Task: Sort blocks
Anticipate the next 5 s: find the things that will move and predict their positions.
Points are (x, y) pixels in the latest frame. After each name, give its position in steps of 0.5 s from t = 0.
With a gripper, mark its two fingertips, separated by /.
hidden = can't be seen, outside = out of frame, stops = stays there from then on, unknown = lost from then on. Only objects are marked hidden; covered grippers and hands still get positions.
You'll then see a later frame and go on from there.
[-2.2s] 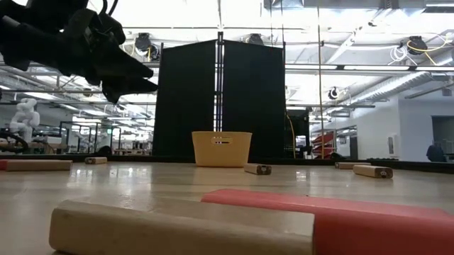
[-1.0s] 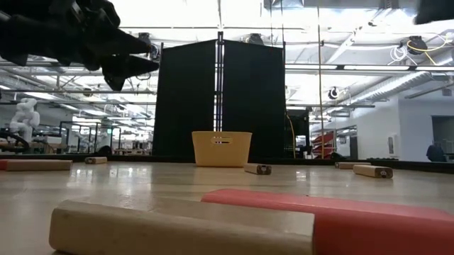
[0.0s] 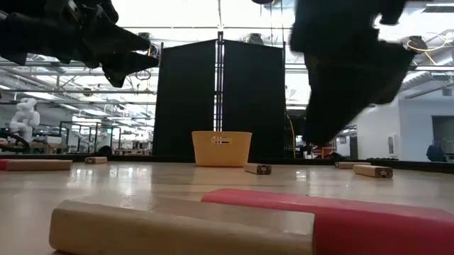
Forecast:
red block: (332, 223) (328, 222) (325, 221) (325, 156) (325, 75) (406, 21) hidden hidden hidden hidden hidden
robot's left gripper: (157, 61)/(149, 45) (157, 61)/(149, 45) (157, 61)/(149, 45) (157, 60)/(149, 45) (157, 60)/(149, 45) (157, 61)/(149, 46) (155, 58)/(146, 41) (153, 18)/outside (163, 72)/(159, 58) (168, 73)/(163, 59) (161, 74)/(151, 57)
robot's right gripper: (311, 48)/(313, 128) (356, 229)/(329, 219) outside (357, 205)/(346, 196) (349, 76)/(345, 76) (453, 10)/(443, 19) outside outside outside outside outside

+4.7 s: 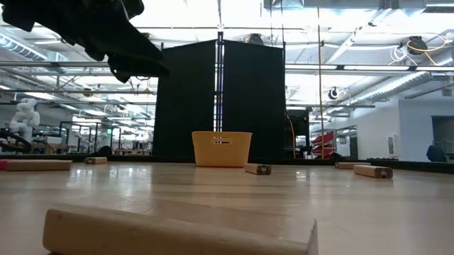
red block: (3, 165) (3, 165) (3, 165) (3, 165) (3, 165) (3, 165) hidden hidden (61, 153) (115, 113) (205, 47)
robot's left gripper: (168, 73)/(163, 59) (142, 85)/(133, 68) (83, 94)/(77, 90) (41, 110)/(32, 107) (35, 135)/(25, 136) (21, 151)/(7, 153) (12, 163)/outside outside (22, 163)/(15, 165) (115, 143)/(113, 143) (208, 72)/(208, 69)
robot's right gripper: outside outside (374, 30)/(370, 38) (271, 32)/(271, 49) (256, 72)/(253, 82) (263, 89)/(258, 97) (267, 96)/(261, 103) (270, 101)/(264, 108) (273, 103)/(267, 110) (257, 97)/(255, 105) (219, 44)/(225, 53)

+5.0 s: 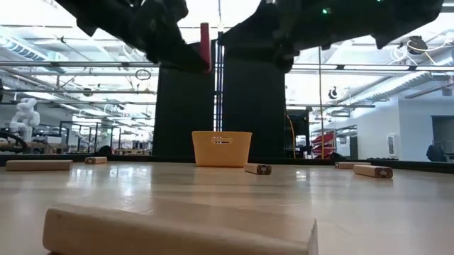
red block: (205, 47) (207, 27) (213, 24) (217, 28) (271, 29) (360, 29) (450, 28) hidden hidden hidden hidden
robot's left gripper: (208, 72)/(208, 69) (213, 53)/(212, 50) (217, 43)/(216, 39) (225, 54)/(225, 51) (216, 52)/(215, 40) (205, 42)/(207, 25) (207, 34)/(209, 20) (206, 38)/(206, 27) (205, 39)/(206, 26) (192, 63)/(192, 53) (177, 73)/(183, 66)
robot's right gripper: (219, 44)/(225, 53) (207, 22)/(214, 31) (201, 10)/(211, 25) (203, 13)/(208, 20) (215, 1)/(217, 5) (292, 18)/(294, 26) outside outside outside outside (431, 49)/(448, 51)

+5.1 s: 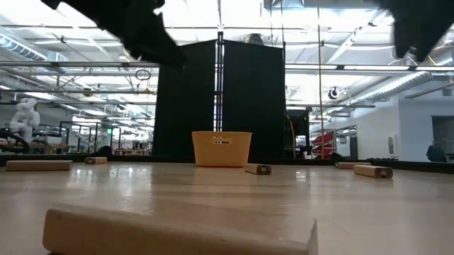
plain wooden block: (372, 171) (372, 171) (373, 171) (374, 171) (373, 170) (351, 153) (273, 87) (227, 79) (179, 57) (151, 8) (149, 5)
robot's left gripper: (182, 67)/(187, 61) (179, 66)/(180, 63) (158, 57)/(159, 52) (159, 56)/(159, 49) (159, 55)/(159, 49) (158, 55)/(159, 49) (142, 63)/(147, 59) (139, 69)/(144, 65) (143, 66)/(139, 49) (143, 15)/outside (153, 6)/outside
robot's right gripper: (404, 59)/(419, 59) (353, 113)/(367, 113) (359, 157)/(375, 157) (356, 169)/(373, 170) (367, 177)/(376, 177) (345, 159)/(349, 160) (261, 80)/(265, 83) (220, 78)/(223, 81) (172, 51)/(175, 55) outside/(147, 5) outside

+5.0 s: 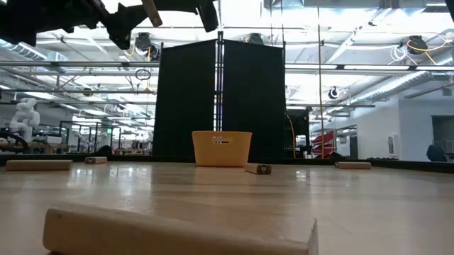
plain wooden block: (149, 5) (151, 8) (153, 11) (154, 13) (154, 13) (153, 13) (119, 11) (25, 26) hidden hidden hidden
robot's left gripper: (153, 6)/outside (155, 3)/outside (158, 11)/outside (157, 8)/outside (155, 2)/outside (154, 1)/outside (145, 2)/outside (35, 25)/(36, 10) outside outside outside
robot's right gripper: outside (146, 2)/(149, 7) (147, 3)/(150, 8) (148, 7)/(151, 12) (149, 8)/(152, 13) (147, 7)/(155, 17) (166, 19)/(174, 32) (185, 37)/(192, 48) (208, 75)/(211, 82) (208, 79)/(211, 86) (209, 86)/(217, 89)

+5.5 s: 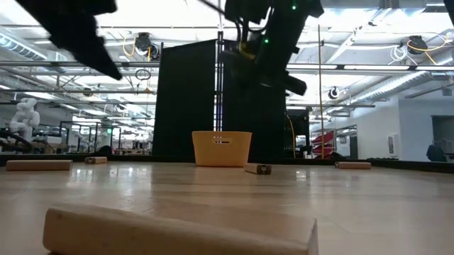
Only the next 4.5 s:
plain wooden block: (258, 169) (258, 169) (257, 166) (256, 162) (153, 55) (148, 46) (146, 42) (146, 41) (148, 42) (149, 44)
robot's left gripper: (121, 78)/(119, 74) (134, 39)/(131, 31) (133, 35)/(127, 22) (134, 35)/(127, 21) (139, 45)/(134, 28) (141, 44)/(138, 26) (142, 34)/(136, 13) (151, 45)/(143, 15) (154, 52)/(146, 20) (152, 41)/(147, 24)
robot's right gripper: (239, 117)/(252, 120) (242, 148)/(257, 150) (246, 174)/(263, 173) (247, 164)/(251, 164) (146, 52)/(149, 56) (141, 38)/(143, 43) (140, 34)/(142, 39) (140, 34)/(143, 39) (145, 41)/(147, 45) (145, 40)/(147, 44)

